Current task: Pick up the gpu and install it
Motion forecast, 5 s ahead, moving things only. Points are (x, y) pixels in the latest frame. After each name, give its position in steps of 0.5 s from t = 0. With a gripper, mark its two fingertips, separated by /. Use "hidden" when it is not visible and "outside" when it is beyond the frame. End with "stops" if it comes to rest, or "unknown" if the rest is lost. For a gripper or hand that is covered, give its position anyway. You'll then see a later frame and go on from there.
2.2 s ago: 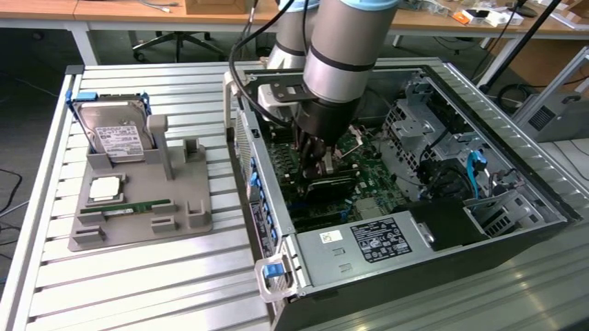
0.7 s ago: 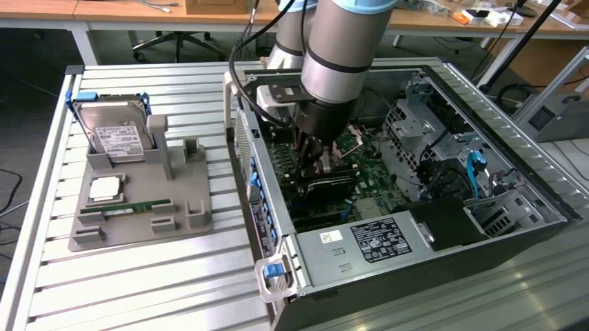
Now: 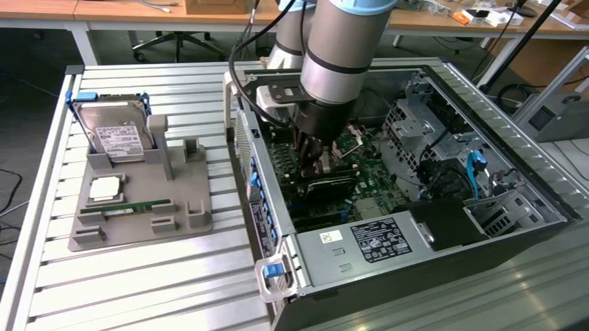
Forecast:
black robot gripper: (302, 187)/(301, 182) (302, 187)/(301, 182) (301, 185)/(300, 181) (299, 182)/(298, 178) (297, 179)/(296, 174) (295, 176)/(294, 171) (287, 178)/(286, 173) (280, 180)/(279, 175) (278, 181)/(277, 176) stops

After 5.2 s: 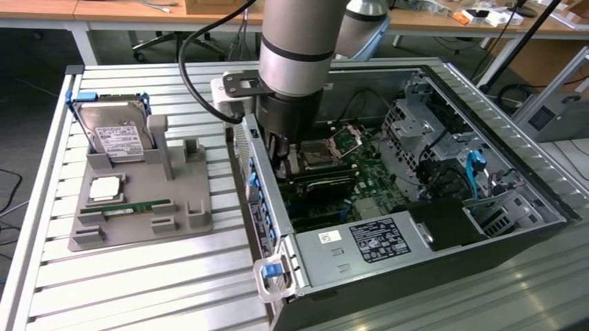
black robot gripper: (273, 183)/(272, 178) (284, 182)/(283, 177) (295, 181)/(294, 176) (306, 180)/(305, 175) (315, 180)/(314, 176) (316, 185)/(315, 180) stops

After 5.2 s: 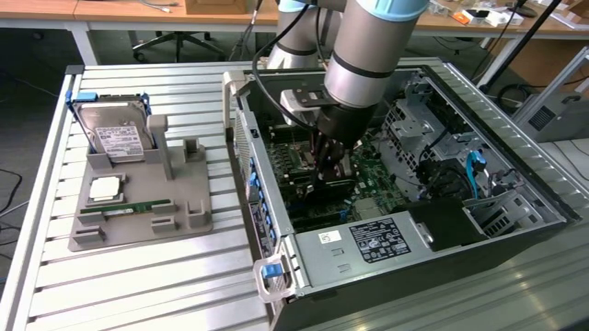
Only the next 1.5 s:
black robot gripper: (317, 188)/(316, 183) (318, 182)/(317, 177) (321, 175)/(320, 170) (328, 171)/(327, 167)

